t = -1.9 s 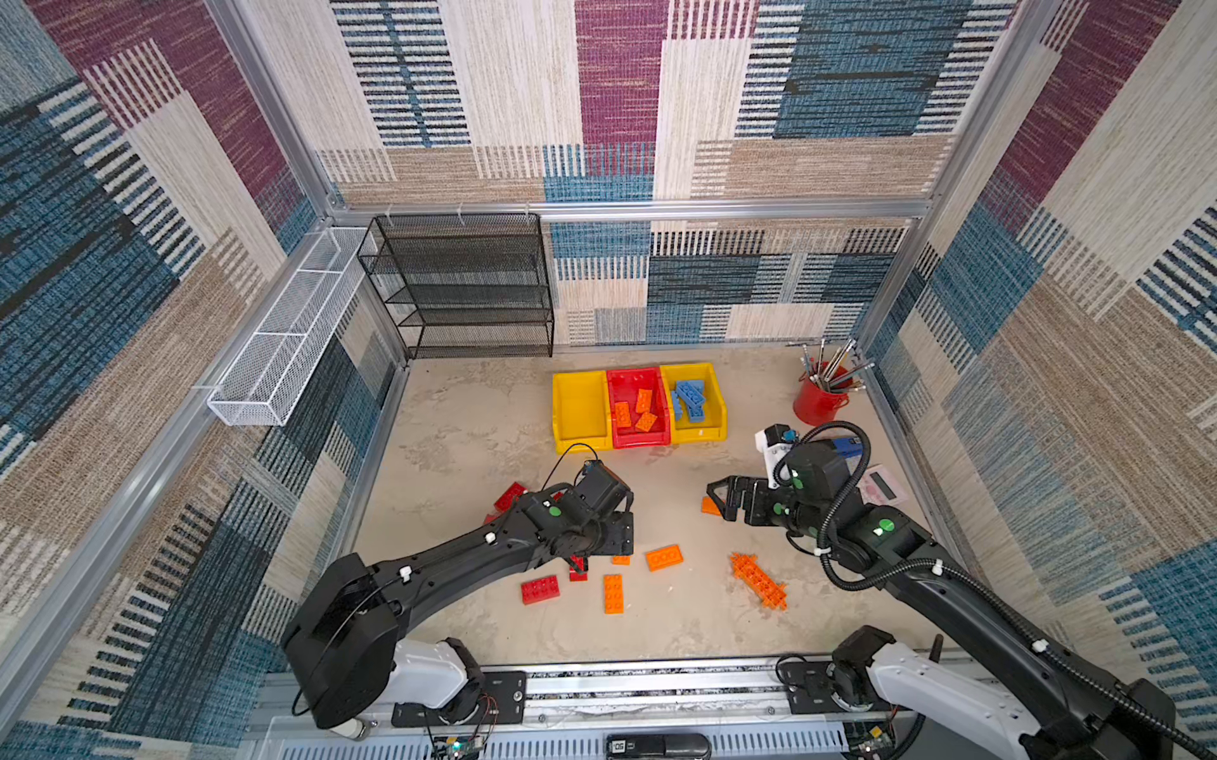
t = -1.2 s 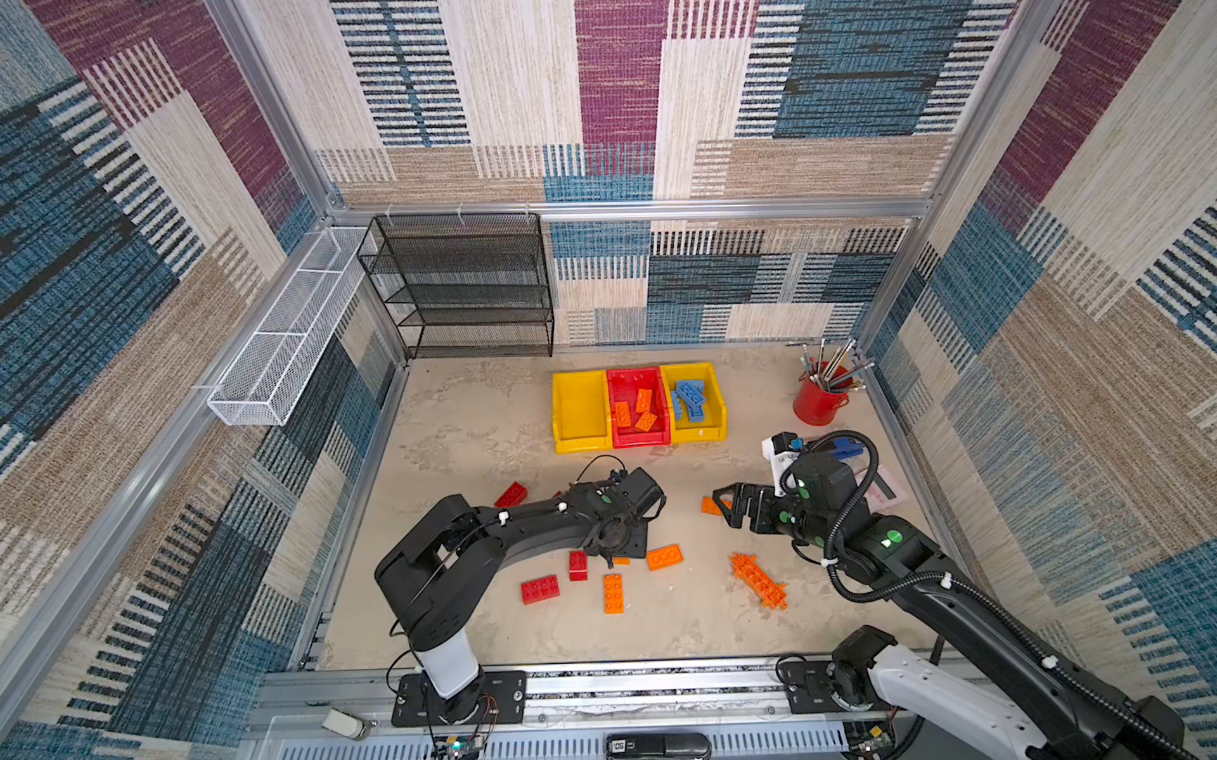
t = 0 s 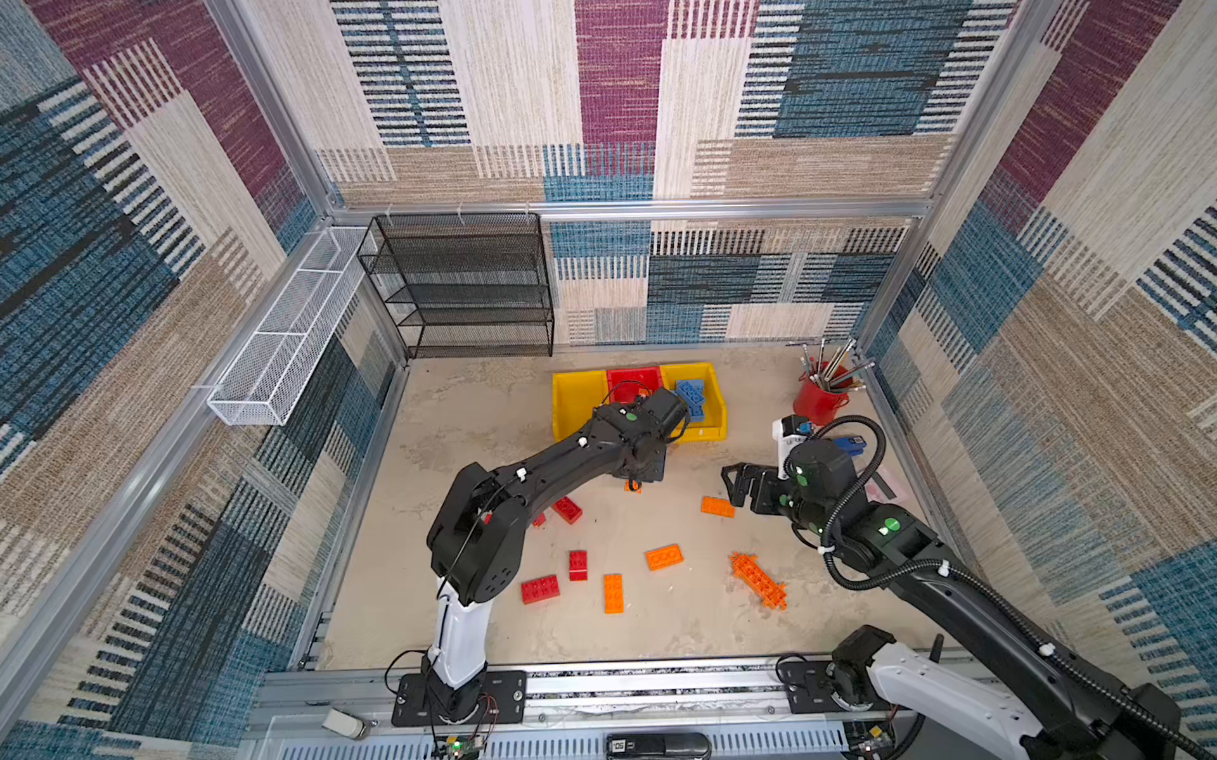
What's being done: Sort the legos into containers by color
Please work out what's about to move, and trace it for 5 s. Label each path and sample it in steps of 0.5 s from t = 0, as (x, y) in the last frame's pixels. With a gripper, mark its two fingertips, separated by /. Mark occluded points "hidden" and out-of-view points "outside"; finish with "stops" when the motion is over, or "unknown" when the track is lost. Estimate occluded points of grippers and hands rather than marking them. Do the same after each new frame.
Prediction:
small orange lego brick: (633, 484) (633, 444) (632, 411) hidden (631, 414) stops
orange lego brick: (717, 505) (717, 505) (717, 505) (717, 505) (717, 505) (715, 505) (711, 504) (707, 502) (635, 401) stops
left gripper: (627, 486)/(641, 481) (627, 445)/(642, 439) (625, 408)/(646, 402) (599, 446)/(632, 432) (552, 519)/(588, 496) (536, 549)/(572, 520) (534, 555)/(571, 524) (535, 555)/(571, 525) (535, 555)/(571, 525) (525, 559)/(563, 526) (509, 591)/(554, 560)
right gripper: (723, 471)/(736, 505) (724, 467)/(734, 498) (723, 465)/(731, 493) (718, 483)/(723, 510) (713, 491)/(714, 518) (705, 493)/(706, 517) (698, 492)/(700, 513) (674, 454)/(676, 474) (628, 388)/(630, 407) (621, 378)/(625, 403) (635, 453)/(640, 480)

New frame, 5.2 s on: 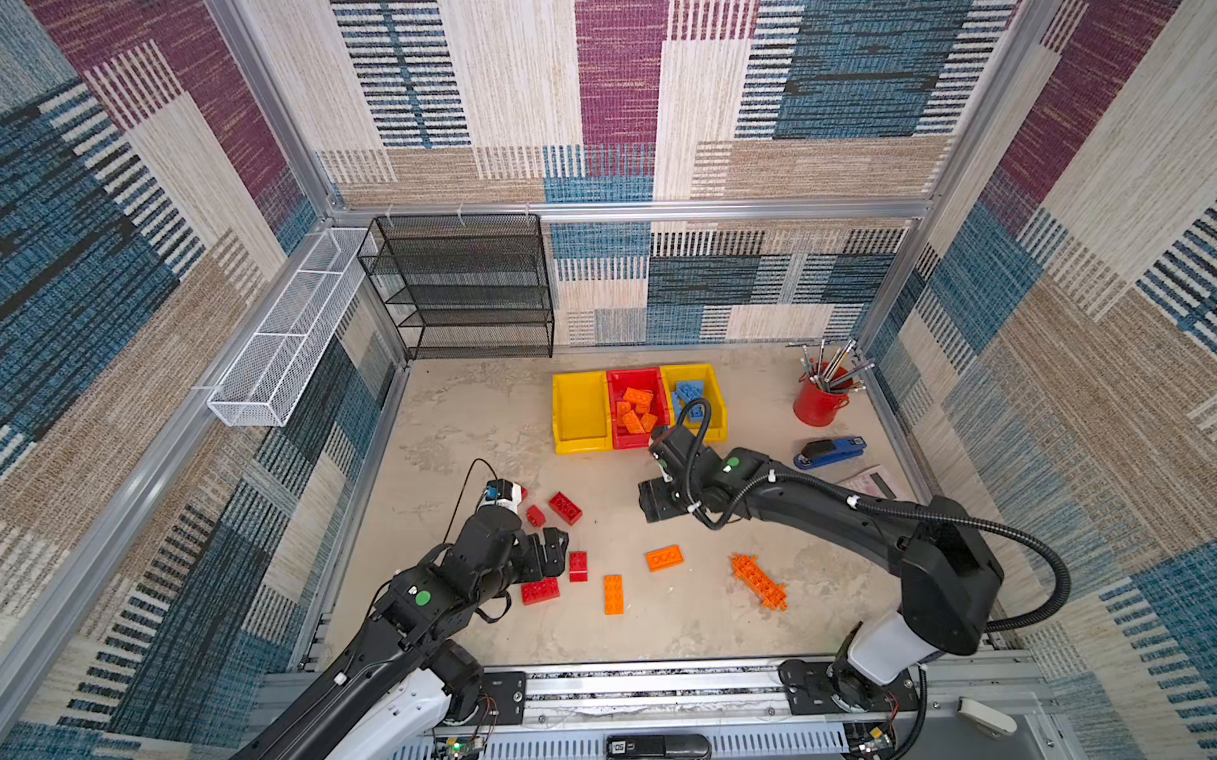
orange lego brick: (664, 557) hidden hidden hidden hidden hidden (629, 405) (629, 405) (629, 405) (629, 405) hidden
left gripper: (502, 608)/(550, 578) (495, 635)/(542, 606) (494, 636)/(542, 608) (497, 632)/(545, 603) (518, 605)/(563, 576) (549, 565)/(590, 540) (561, 570)/(605, 550) (570, 604)/(615, 585) (585, 618)/(622, 599) (598, 606)/(624, 591) (612, 522)/(635, 507)
right gripper: (643, 494)/(648, 522) (648, 542)/(656, 572) (646, 553)/(652, 576) (644, 539)/(650, 562) (638, 465)/(643, 486) (630, 389)/(634, 408) (631, 390)/(636, 414) (666, 419)/(673, 449) (684, 453)/(698, 484) (694, 471)/(713, 502) (706, 473)/(720, 504)

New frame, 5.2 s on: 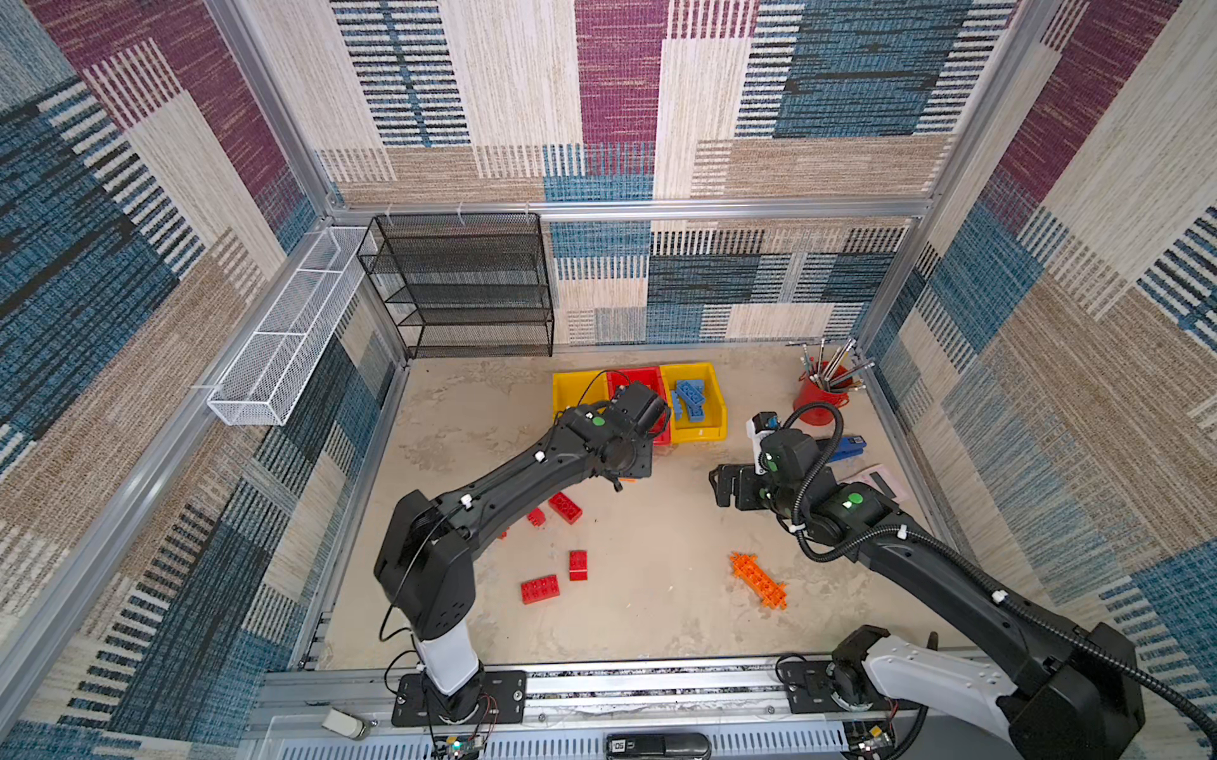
long orange lego piece: (759, 579) (759, 579) (759, 579) (759, 579) (759, 579) (759, 579) (747, 586) (729, 567) (696, 494) (656, 399) (642, 386)
left gripper: (618, 488)/(639, 473) (631, 416)/(652, 407) (619, 434)/(647, 423) (607, 451)/(641, 440) (544, 541)/(584, 517) (523, 576)/(567, 547) (519, 582)/(563, 551) (516, 585)/(562, 555) (518, 581)/(562, 551) (519, 570)/(560, 539) (516, 555)/(554, 527)
right gripper: (711, 473)/(723, 505) (707, 465)/(719, 496) (717, 485)/(725, 515) (726, 504)/(732, 535) (719, 549)/(724, 579) (723, 562)/(728, 591) (726, 576)/(747, 590) (718, 567)/(739, 572) (687, 500)/(707, 504) (648, 407)/(667, 411) (633, 385)/(651, 389)

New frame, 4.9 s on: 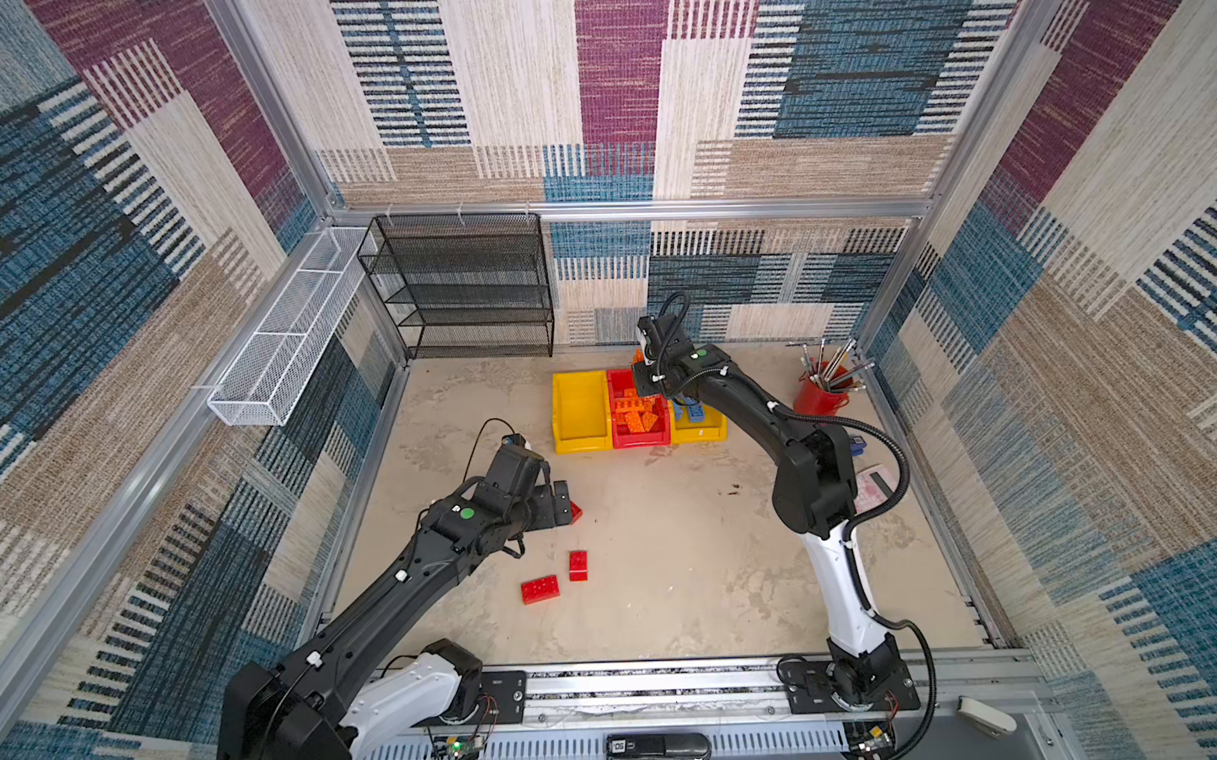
red lego brick: (565, 507) (565, 507) (565, 507) (565, 507) hidden (565, 507) (567, 502) (569, 494) hidden (590, 411) (593, 412)
left gripper: (517, 555)/(555, 526) (511, 556)/(549, 529) (505, 572)/(543, 542) (517, 576)/(555, 551) (548, 551)/(578, 528) (553, 526)/(580, 511) (560, 513)/(578, 503) (567, 472)/(584, 464) (577, 420)/(596, 411) (575, 411)/(598, 405) (553, 448)/(578, 437)
right gripper: (635, 386)/(654, 388) (621, 379)/(632, 397) (627, 399)/(640, 425) (669, 479)/(690, 507) (685, 473)/(705, 509) (688, 469)/(707, 505) (691, 465)/(709, 501) (691, 461)/(709, 497) (690, 455)/(708, 491) (687, 456)/(705, 490) (681, 469)/(704, 503)

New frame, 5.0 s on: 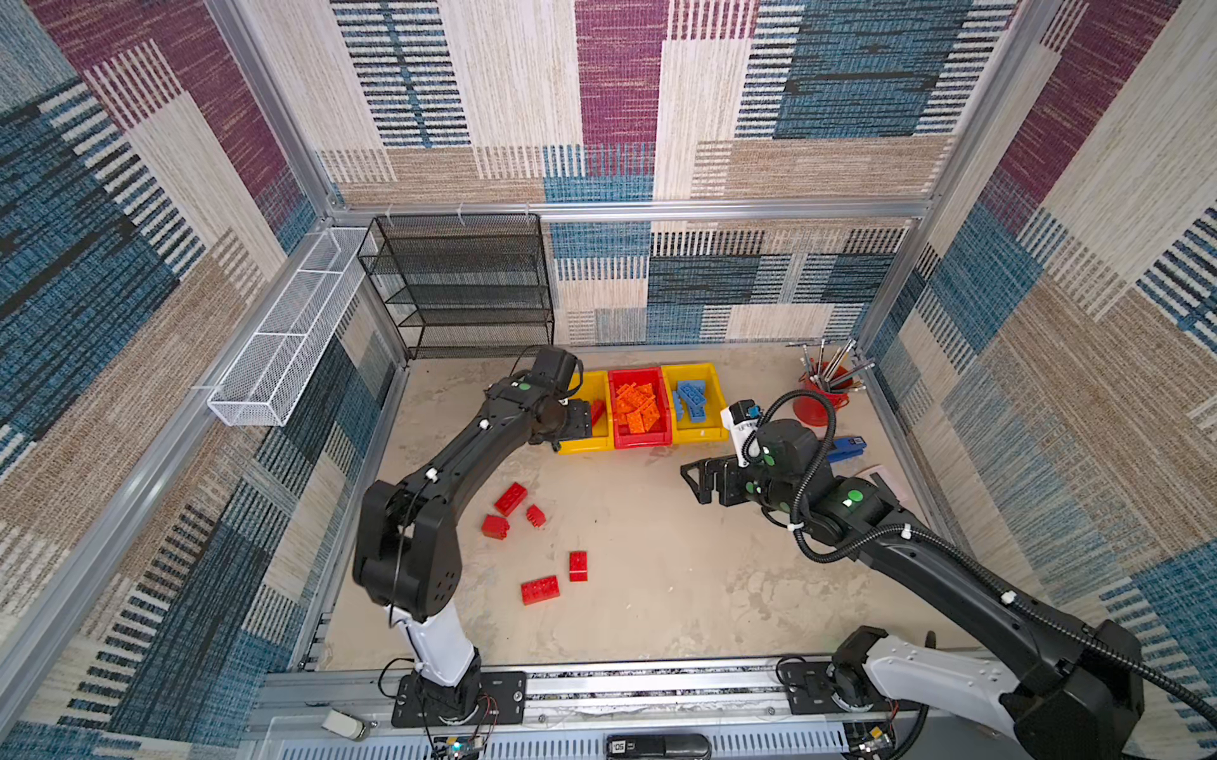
small red lego brick: (534, 515) hidden hidden (544, 515) (550, 477) hidden (578, 401) stops
left gripper: (553, 448)/(578, 437) (513, 555)/(542, 530) (525, 542)/(548, 523) (533, 527)/(551, 513) (545, 473)/(562, 459) (567, 412)/(583, 403) (561, 416)/(582, 408) (526, 473)/(545, 460) (515, 494)/(535, 485) (505, 510)/(526, 505) (504, 504)/(525, 501)
right gripper: (681, 469)/(704, 503) (652, 500)/(681, 532) (649, 496)/(676, 529) (650, 494)/(675, 527) (652, 475)/(676, 509) (670, 457)/(689, 491) (678, 455)/(698, 490) (673, 462)/(698, 496) (679, 466)/(707, 502) stops

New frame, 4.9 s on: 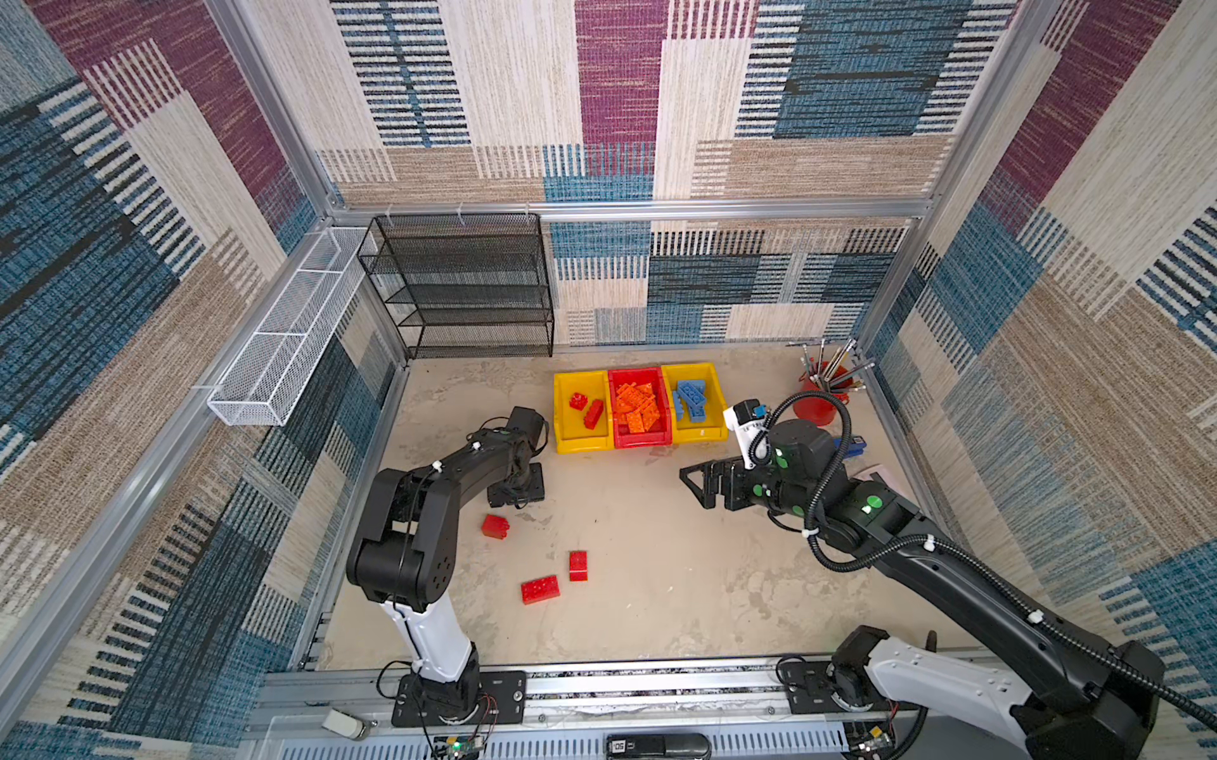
red lego brick: hidden (513, 492) (515, 489) (515, 484) hidden (576, 407) (575, 416) stops
left gripper: (504, 505)/(525, 503) (506, 500)/(525, 490) (507, 498)/(525, 487) (508, 493)/(525, 483) (539, 446)/(556, 435) (563, 410)/(586, 402) (548, 435)/(572, 426) (520, 505)/(542, 489) (500, 548)/(522, 531) (494, 545)/(517, 535) (487, 541)/(512, 540)

